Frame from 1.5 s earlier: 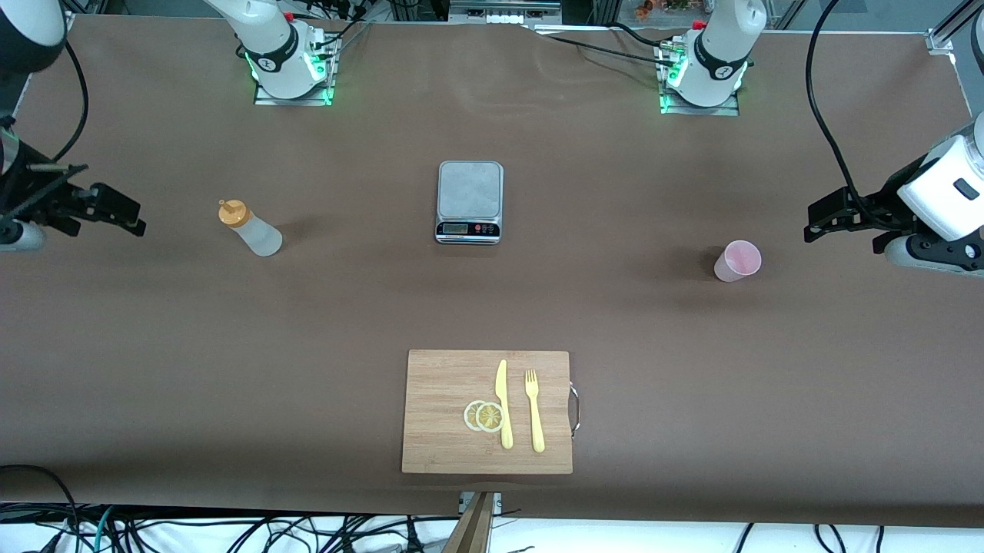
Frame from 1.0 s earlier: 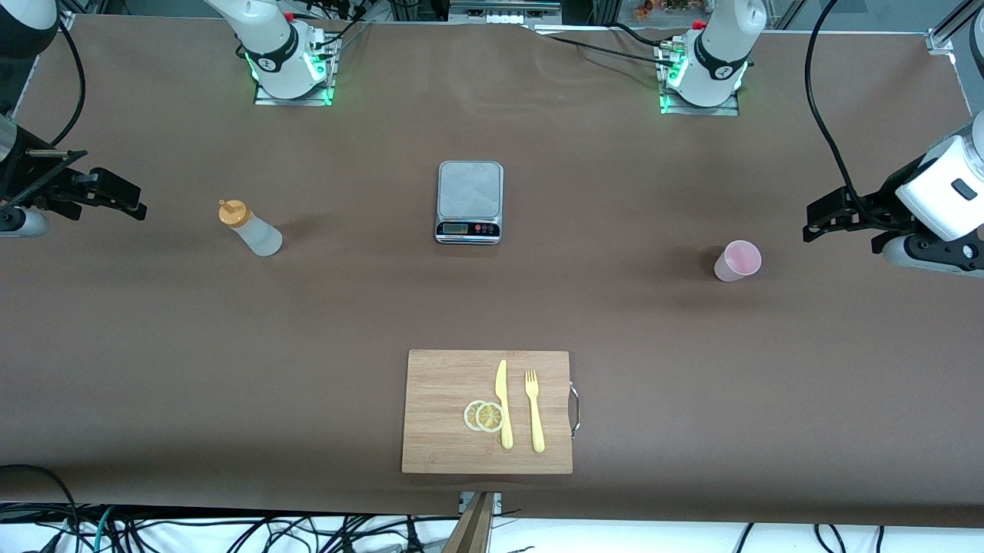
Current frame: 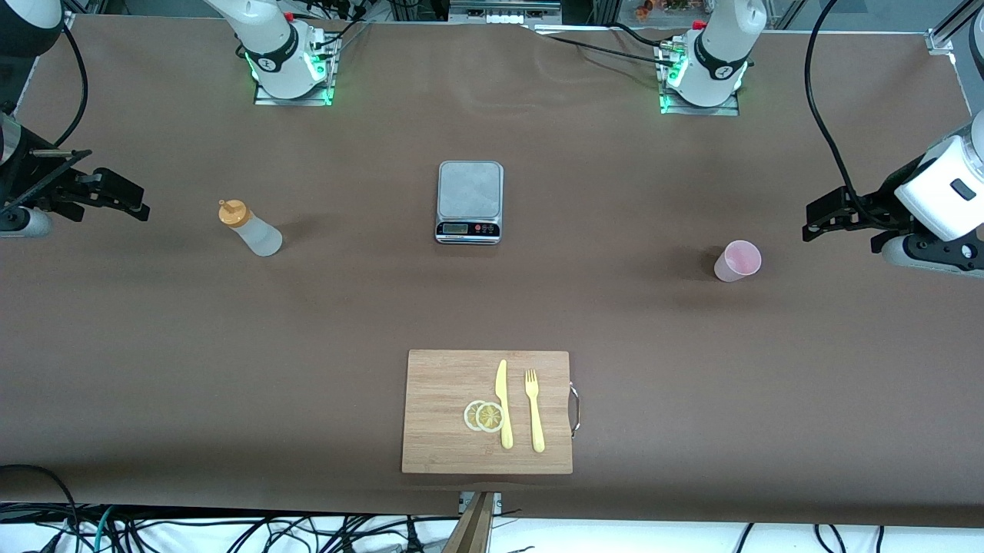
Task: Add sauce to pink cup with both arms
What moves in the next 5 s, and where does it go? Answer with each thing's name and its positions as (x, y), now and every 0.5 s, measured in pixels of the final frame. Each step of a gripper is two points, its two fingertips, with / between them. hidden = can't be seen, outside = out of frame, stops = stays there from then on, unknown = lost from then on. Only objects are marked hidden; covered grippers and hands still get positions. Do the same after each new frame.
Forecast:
robot's left gripper: (806, 234)/(869, 244) (809, 231)/(873, 241) (809, 229)/(872, 239) (796, 228)/(857, 238) (789, 239)/(845, 245) (768, 254)/(818, 261) (765, 257)/(810, 265) (750, 256)/(791, 262) (745, 258)/(784, 263) (743, 261)/(779, 265) (755, 264)/(761, 264)
robot's right gripper: (82, 216)/(143, 215) (63, 212)/(127, 213) (48, 200)/(114, 200) (12, 153)/(80, 156) (76, 225)/(137, 224) (70, 223)/(132, 222) (73, 223)/(136, 222) (96, 223)/(160, 219) (92, 223)/(156, 218) (85, 222)/(149, 219) (77, 223)/(141, 221)

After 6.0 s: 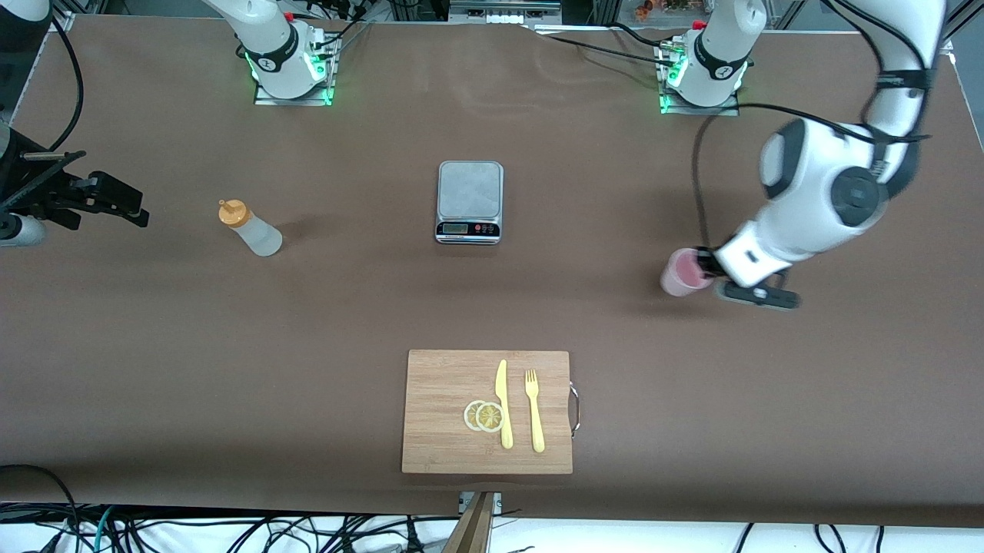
pink cup: (684, 272) (562, 224) (490, 182) (480, 181) (472, 182) stops
robot's left gripper: (705, 273)/(706, 273) (581, 221)/(583, 221) (511, 182)/(513, 182) (484, 170)/(485, 171) (485, 176)/(487, 176) (479, 179)/(485, 179) (467, 166)/(506, 168) (576, 196)/(629, 197) (731, 193)/(792, 202) (810, 202)/(871, 212) (803, 205)/(864, 215)
robot's right gripper: (79, 223)/(143, 221) (83, 224)/(146, 221) (83, 224)/(147, 221) (81, 224)/(145, 222) (86, 228)/(149, 222) (122, 228)/(179, 200) (146, 239)/(184, 194) (144, 248)/(160, 197) (158, 242)/(155, 195) (217, 249)/(211, 211) (238, 254)/(234, 217)

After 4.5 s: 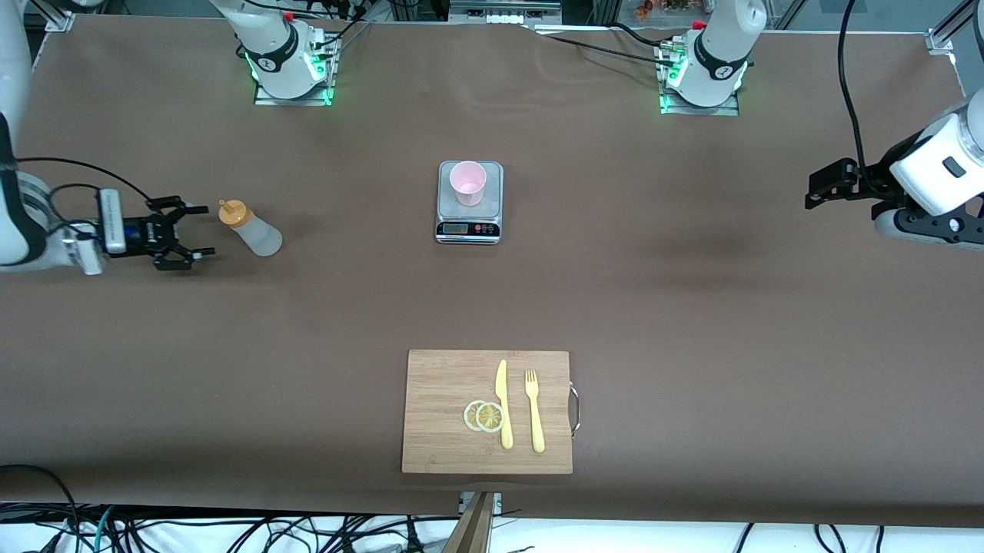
sauce bottle with orange cap: (252, 229) (252, 229) (258, 228) (263, 228) (269, 229) (272, 234) (281, 237) (301, 229) (353, 204) (373, 185) (394, 166)
robot's right gripper: (212, 249)/(206, 210) (236, 254)/(231, 217) (263, 253)/(258, 217) (279, 245)/(273, 209) (286, 243)/(281, 209) (292, 236)/(290, 221) (301, 246)/(299, 235) (329, 243)/(328, 231) (374, 218)/(374, 205) (399, 195)/(400, 183) (409, 176)/(410, 166)

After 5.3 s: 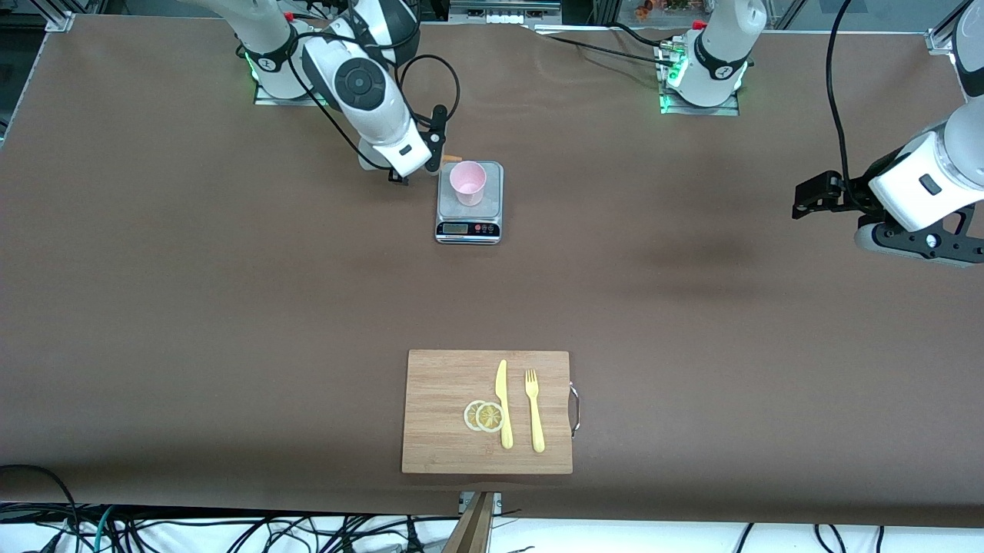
sauce bottle with orange cap: (404, 157) (400, 152) (403, 151) (407, 151) (409, 152) (410, 151) (410, 151) (405, 152) (392, 157) (336, 179) (270, 213)
robot's right gripper: (408, 169)/(410, 159) (401, 168)/(403, 158) (403, 166)/(405, 157) (406, 167)/(408, 158) (406, 168)/(408, 159) (402, 165)/(404, 156) (404, 163)/(406, 154) (399, 170)/(401, 160) (392, 173)/(395, 163) (347, 189)/(350, 177) (291, 224)/(291, 211)

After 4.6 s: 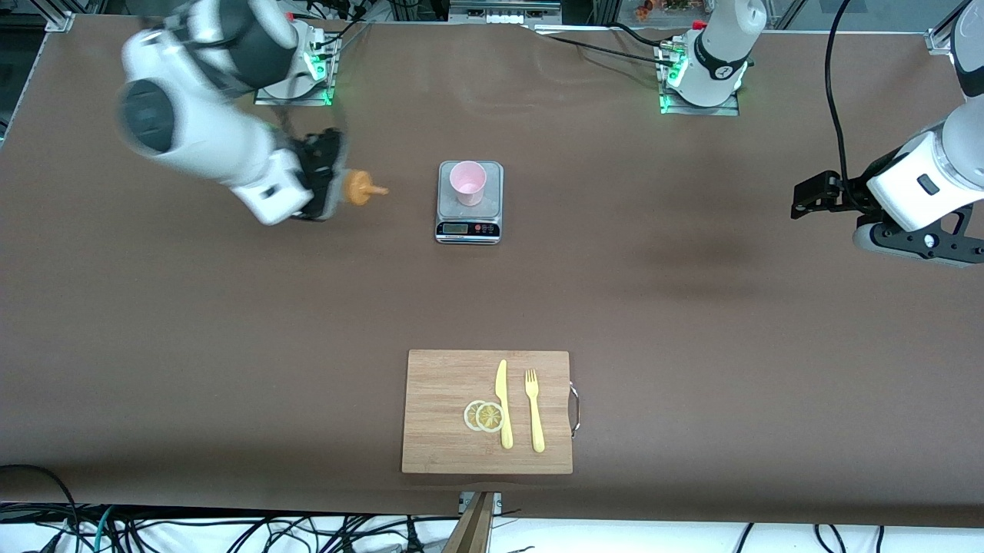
sauce bottle with orange cap: (324, 184) (257, 220) (255, 241) (277, 249) (296, 251) stops
robot's right gripper: (336, 196)/(339, 184) (282, 230)/(282, 218) (273, 247)/(271, 236) (300, 248)/(299, 239) (323, 252)/(322, 243) (304, 260)/(300, 229) (236, 262)/(227, 222) (169, 255)/(177, 206) (118, 215)/(164, 179) (73, 182)/(138, 171) (61, 181)/(126, 179)

